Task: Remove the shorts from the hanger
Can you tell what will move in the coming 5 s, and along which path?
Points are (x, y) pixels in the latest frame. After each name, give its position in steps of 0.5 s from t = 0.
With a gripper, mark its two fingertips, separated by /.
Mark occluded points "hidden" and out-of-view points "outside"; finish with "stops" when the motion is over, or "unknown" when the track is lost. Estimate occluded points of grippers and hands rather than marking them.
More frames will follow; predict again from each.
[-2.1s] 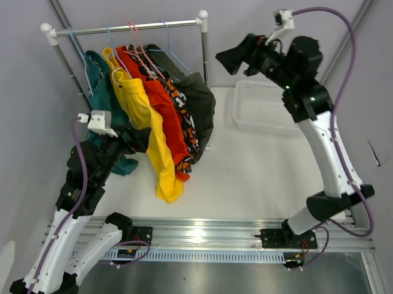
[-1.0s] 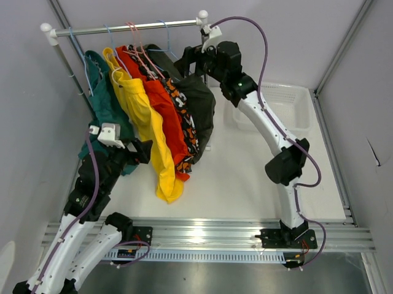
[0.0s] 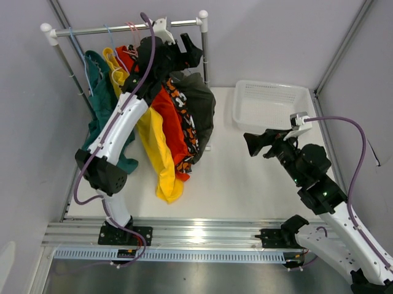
olive green shorts: (189, 101) (189, 101) (189, 101) (189, 101) (180, 91) (179, 79) (182, 84) (182, 84) (186, 96) (190, 109) (191, 107)
blue wire hanger: (170, 59) (170, 59) (170, 59) (170, 59) (175, 54) (171, 41) (177, 51) (174, 55) (172, 66) (173, 73) (170, 77)
robot's left gripper: (182, 55)/(202, 52) (183, 61)/(205, 56) (172, 65)/(194, 59) (176, 65)/(192, 61) (185, 65)/(185, 65) (185, 55)/(185, 55) (191, 63)/(191, 63) (187, 68)/(187, 68) (184, 73)/(184, 73) (186, 71)/(186, 71) (183, 72)/(183, 72)
robot's right gripper: (245, 133)/(266, 129) (247, 137)/(268, 133) (246, 140)/(267, 137) (247, 142)/(268, 138) (246, 142)/(267, 139) (239, 137)/(259, 132) (184, 139)/(204, 129) (189, 122)/(196, 119) (200, 149)/(200, 149) (204, 164)/(204, 164) (205, 130)/(205, 130)

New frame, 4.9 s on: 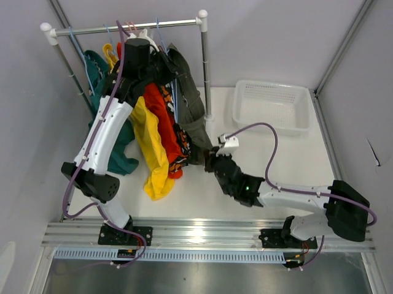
olive green shorts: (189, 108) (197, 104) (204, 111) (252, 94) (306, 71) (273, 86) (273, 98) (273, 102) stops
blue wire hanger: (170, 73) (173, 90) (172, 94) (169, 73) (169, 70) (170, 70) (173, 66) (177, 67) (181, 67) (175, 60) (179, 66)
robot's left gripper: (183, 71)/(183, 71) (189, 91)/(189, 91) (188, 100)/(188, 100) (183, 67)/(183, 67) (181, 70)/(181, 70) (182, 71)/(182, 71) (185, 61)/(185, 61) (189, 72)/(196, 67) (186, 69)/(197, 63) (165, 73)/(178, 67) (153, 74)/(166, 67)
robot's right gripper: (206, 150)/(206, 150) (211, 77)/(211, 77) (219, 80)/(219, 80) (283, 43)/(283, 43) (305, 18)/(305, 18) (269, 61)/(276, 64) (257, 104)/(272, 115) (259, 107)/(275, 116) (256, 117)/(272, 125) (258, 120)/(274, 129) (257, 123)/(274, 131)

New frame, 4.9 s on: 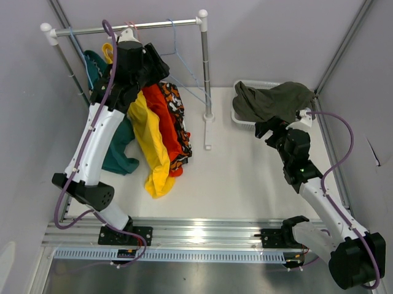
orange camouflage shorts: (173, 116) (173, 116) (173, 111) (172, 106) (172, 105) (172, 106) (173, 107) (175, 114) (188, 130) (204, 146) (281, 131)
blue wire hanger: (179, 67) (175, 60) (184, 65) (179, 64) (181, 67) (181, 66) (183, 66) (182, 67) (180, 64) (178, 59) (186, 64)
pink wire hanger: (145, 60) (145, 60) (152, 59) (158, 58) (161, 58) (159, 58) (158, 60) (164, 73) (166, 76) (164, 58) (168, 62)
robot's left gripper: (154, 74)/(167, 67) (154, 75)/(167, 69) (160, 69)/(162, 68) (166, 66)/(166, 66) (170, 64)/(170, 64) (167, 69)/(167, 69) (167, 71)/(167, 71) (166, 66)/(166, 66) (171, 92)/(171, 92) (169, 63)/(169, 63) (173, 66)/(173, 66)
robot's right gripper: (257, 123)/(274, 131) (257, 125)/(274, 133) (259, 128)/(276, 136) (254, 129)/(270, 136) (192, 118)/(209, 111) (165, 125)/(184, 119) (169, 128)/(169, 128) (175, 158)/(175, 158) (186, 94)/(186, 94) (226, 140)/(226, 140) (311, 47)/(311, 47)

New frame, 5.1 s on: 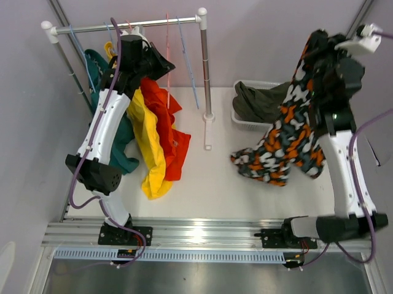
orange camouflage shorts: (290, 129) (293, 79) (283, 105) (281, 113) (283, 113) stops
red-orange shorts: (161, 119) (161, 119) (161, 119) (160, 118) (160, 117) (160, 117) (160, 117) (160, 117) (160, 111) (161, 109) (164, 117)
blue wire hanger: (187, 64) (179, 66) (185, 66) (185, 65) (190, 64) (185, 65) (184, 66) (182, 67) (186, 66) stops
robot's left gripper: (173, 67)/(173, 67) (173, 70)/(173, 70) (173, 70)/(173, 70) (165, 80)/(179, 71) (158, 76)/(174, 66) (142, 72)/(159, 62) (138, 69)/(156, 59) (145, 65)/(149, 63) (149, 59)/(149, 59) (150, 57)/(150, 57) (154, 65)/(154, 65)
robot's right gripper: (315, 33)/(315, 33) outside (266, 81)/(268, 82) (276, 74)/(288, 85) (284, 91)/(300, 99) (273, 104)/(289, 110) (271, 111)/(288, 117) (270, 115)/(288, 120) (259, 118)/(277, 120) (174, 126)/(194, 114) (160, 113)/(167, 110)

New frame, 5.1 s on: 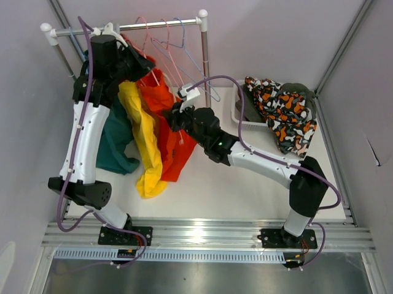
red-orange shorts: (165, 118) (166, 125) (159, 117) (157, 113) (157, 113) (158, 115) (169, 125) (173, 130) (194, 130) (250, 114) (273, 89)
pink wire hanger: (146, 62) (152, 81) (137, 59) (136, 58) (136, 60) (134, 63) (143, 74) (147, 87) (148, 86) (146, 80) (148, 85)
robot's left gripper: (153, 64)/(153, 64) (160, 84)/(160, 84) (145, 61)/(145, 61) (144, 59)/(144, 59) (143, 62)/(143, 62) (141, 63)/(141, 63) (146, 65)/(146, 65) (156, 94)/(156, 94) (148, 69)/(148, 69) (149, 73)/(149, 73) (151, 81)/(151, 81)
robot's right gripper: (164, 111)/(164, 110) (170, 131)/(171, 131) (165, 159)/(177, 153) (163, 159)/(182, 150) (158, 124)/(180, 117) (169, 133)/(169, 133) (187, 157)/(187, 157) (173, 105)/(173, 105) (196, 139)/(196, 139) (281, 43)/(281, 43) outside

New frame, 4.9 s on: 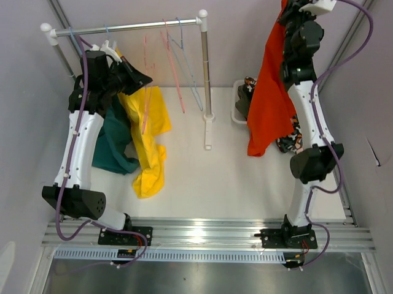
red-orange shorts: (273, 89) (275, 90) (272, 107) stops
yellow shorts: (145, 125) (145, 125) (145, 125) (145, 125) (145, 125) (145, 125) (145, 125) (145, 123) (147, 119) (150, 118) (151, 121)
pink wire hanger: (148, 85) (148, 84) (148, 72) (155, 69) (161, 67) (161, 67) (161, 66) (163, 67) stops
blue wire hanger: (119, 63) (119, 63) (119, 63) (119, 63) (119, 63) (119, 63) (119, 63) (120, 63) (122, 58) stops
robot's left gripper: (151, 80)/(151, 80) (151, 80)/(151, 80) (151, 66)/(151, 66) (157, 56)/(157, 56) (148, 66)/(164, 54) (116, 64)/(136, 52) (112, 75)/(131, 63) (128, 70)/(129, 69) (128, 61)/(128, 61) (132, 65)/(132, 65) (131, 66)/(131, 66)
robot's right gripper: outside (311, 12)/(311, 12) (274, 87)/(289, 97) (265, 109)/(281, 117) (262, 117)/(279, 123) (265, 122)/(282, 128) (264, 125)/(281, 131) (262, 127)/(280, 133) (239, 129)/(256, 129) (152, 129)/(171, 116) (141, 130)/(144, 129)

